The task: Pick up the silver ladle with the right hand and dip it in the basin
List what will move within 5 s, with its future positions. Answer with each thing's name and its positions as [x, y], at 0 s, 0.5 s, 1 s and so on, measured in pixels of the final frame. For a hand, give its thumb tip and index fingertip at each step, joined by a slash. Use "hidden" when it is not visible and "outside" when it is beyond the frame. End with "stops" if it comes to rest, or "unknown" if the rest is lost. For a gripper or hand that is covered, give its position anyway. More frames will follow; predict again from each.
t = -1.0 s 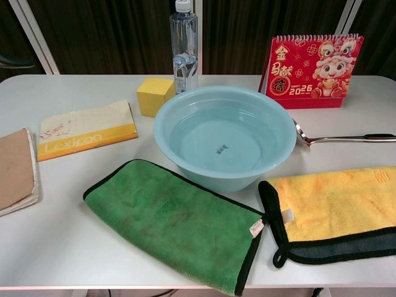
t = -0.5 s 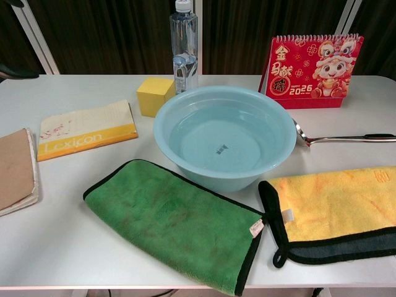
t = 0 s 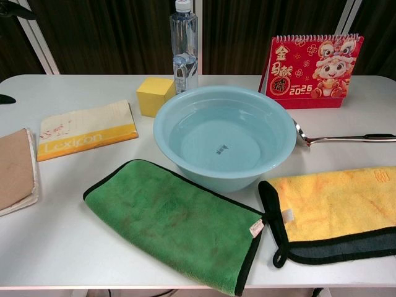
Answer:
right robot hand: outside [385, 131]/[368, 90] [359, 141]/[348, 118] [353, 146]/[345, 130] [351, 145]/[346, 134] [352, 144]/[349, 136] stops

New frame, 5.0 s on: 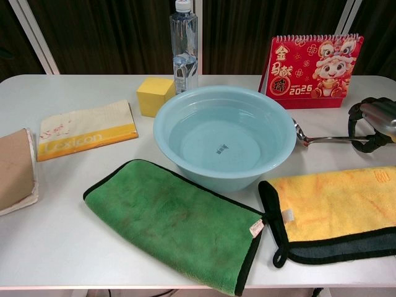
silver ladle: [338, 138] [339, 120] [343, 102] [346, 80] [344, 72] [325, 64] [276, 69] [245, 102] [236, 121] [241, 131] [245, 131]
right robot hand: [353, 142]/[352, 137] [363, 119]/[362, 113] [375, 101]/[374, 95] [380, 84]/[380, 77] [378, 78]/[378, 71] [359, 68]/[358, 60] [309, 64]/[306, 56] [277, 92]/[273, 85] [267, 109]/[262, 102] [272, 118]/[268, 113] [280, 116]/[276, 110]

